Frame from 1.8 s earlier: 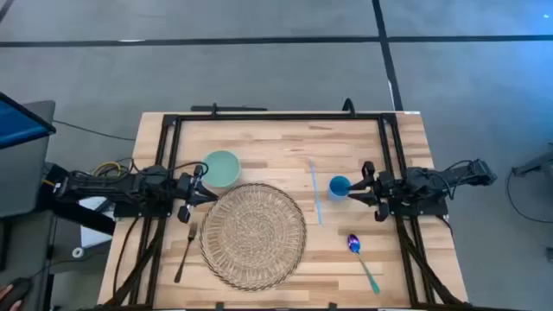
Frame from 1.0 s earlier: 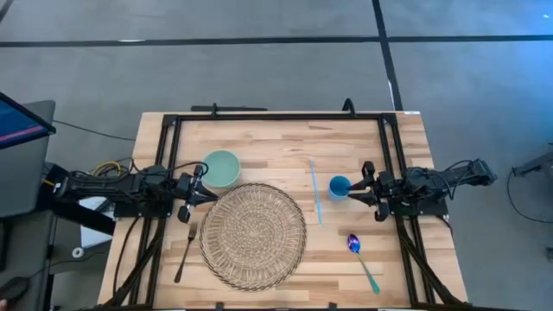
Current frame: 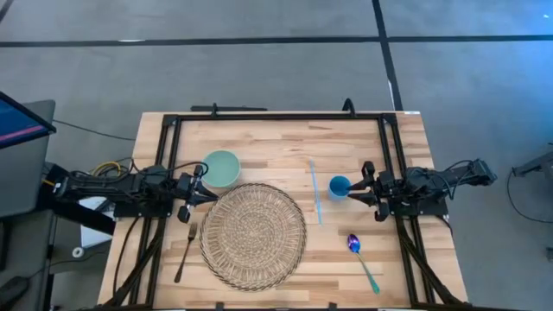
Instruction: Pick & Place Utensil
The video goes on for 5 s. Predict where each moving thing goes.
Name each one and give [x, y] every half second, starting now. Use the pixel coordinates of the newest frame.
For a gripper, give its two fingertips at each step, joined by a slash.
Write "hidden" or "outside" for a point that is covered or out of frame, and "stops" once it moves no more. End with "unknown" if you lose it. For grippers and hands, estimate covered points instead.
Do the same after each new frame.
robot's left gripper: [218, 198]/[218, 200] [218, 198]/[218, 200] [218, 198]/[218, 200] [218, 198]/[218, 200] [218, 198]/[218, 200] [218, 198]/[218, 199] [222, 185]/[222, 188] [234, 178]/[235, 186] [231, 179]/[233, 186] [229, 179]/[232, 185] [240, 181]/[240, 181]
robot's right gripper: [348, 195]/[347, 190] [348, 195]/[347, 190] [348, 195]/[347, 190] [348, 195]/[347, 190] [348, 195]/[347, 190] [348, 195]/[347, 190] [348, 195]/[347, 190] [355, 186]/[355, 180] [357, 169]/[357, 163] [353, 171]/[353, 165] [353, 171]/[353, 165]

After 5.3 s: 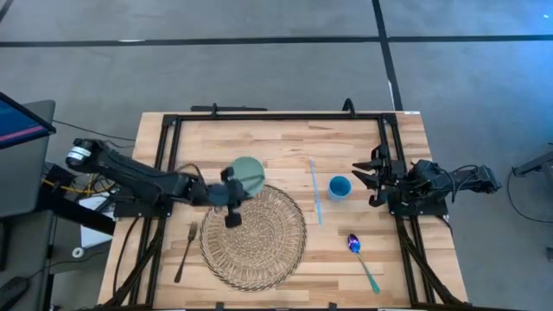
green bowl: [245, 176] [256, 224] [255, 231] [253, 239] [252, 246] stops
robot's left gripper: [253, 197]/[253, 198] [256, 247]/[256, 247] [252, 267]/[252, 267] [251, 270]/[251, 271] [252, 269]/[251, 273] [255, 267]/[254, 273] [252, 252]/[251, 259] [234, 232]/[234, 238] [202, 222]/[205, 227] [178, 229]/[183, 232] [179, 244]/[184, 247]

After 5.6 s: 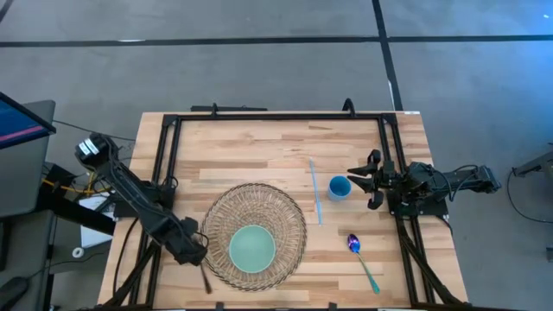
dark metal fork: [200, 263] [205, 263] [206, 266] [199, 265] [192, 264] [190, 263] [190, 263] [188, 266] [188, 267] [188, 270] [196, 259]
robot's left gripper: [184, 253]/[188, 256] [199, 259]/[203, 261] [198, 263]/[203, 265] [184, 262]/[187, 263] [189, 258]/[192, 259] [189, 266]/[192, 266] [191, 263]/[194, 263] [191, 267]/[194, 267] [186, 270]/[189, 270] [187, 270]/[190, 271] [198, 259]/[200, 260]

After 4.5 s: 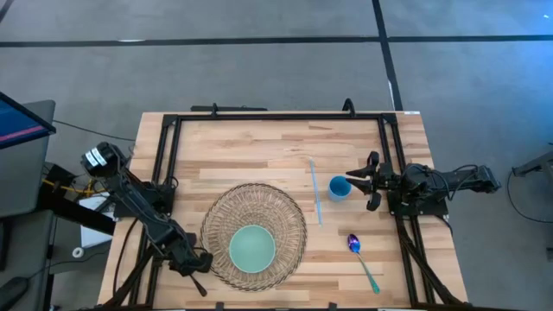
dark metal fork: [188, 270] [196, 259] [195, 251] [192, 247] [192, 247] [192, 247] [193, 249] [205, 249] [224, 252] [244, 261] [250, 263]
robot's left gripper: [187, 270]/[190, 271] [198, 259]/[200, 260] [187, 253]/[190, 254] [186, 256]/[190, 257] [188, 250]/[197, 251] [189, 248]/[197, 249] [192, 247]/[192, 247] [198, 247]/[198, 247] [224, 252]/[225, 252] [258, 254]/[258, 254] [249, 264]/[250, 264]

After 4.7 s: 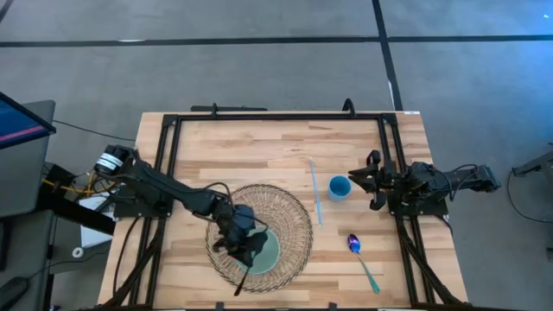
dark metal fork: [250, 265] [250, 261] [254, 254] [251, 258] [247, 261] [246, 261] [249, 262] [253, 263] stops
robot's left gripper: [249, 267]/[250, 267] [250, 263]/[250, 263] [253, 258]/[253, 258] [249, 262]/[250, 261] [244, 266]/[245, 266] [243, 265]/[244, 265] [242, 264]/[246, 263] [248, 260]/[253, 260] [260, 244]/[262, 245] [267, 220]/[265, 225] [259, 220]/[257, 225]
robot's right gripper: [349, 177]/[349, 173] [347, 181]/[347, 181] [331, 195]/[331, 195] [290, 227]/[290, 227] [270, 239]/[270, 239] [271, 237]/[271, 237] [272, 238]/[272, 238] [271, 238]/[271, 238] [273, 232]/[273, 232] [295, 214]/[295, 214] [324, 231]/[324, 227]

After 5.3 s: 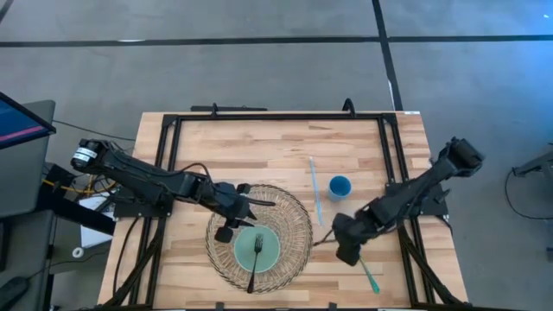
iridescent spoon: [362, 262] [362, 262] [362, 262] [363, 262] [361, 260] [358, 259] [356, 258] [343, 257] [316, 256] [302, 258] [288, 260]
robot's left gripper: [256, 220]/[254, 226] [256, 218]/[254, 223] [259, 211]/[256, 216] [258, 212]/[256, 217] [258, 212]/[256, 217] [258, 212]/[256, 217] [258, 212]/[256, 217] [258, 214]/[255, 219] [251, 227]/[248, 232] [242, 246]/[239, 251] [242, 241]/[239, 246]
robot's right gripper: [346, 250]/[349, 244] [366, 267]/[371, 262] [361, 266]/[365, 261] [365, 268]/[368, 265] [364, 265]/[364, 265] [358, 263]/[360, 261] [360, 261]/[360, 260] [345, 263]/[345, 263] [316, 257]/[316, 257] [296, 272]/[297, 272] [287, 270]/[287, 270]

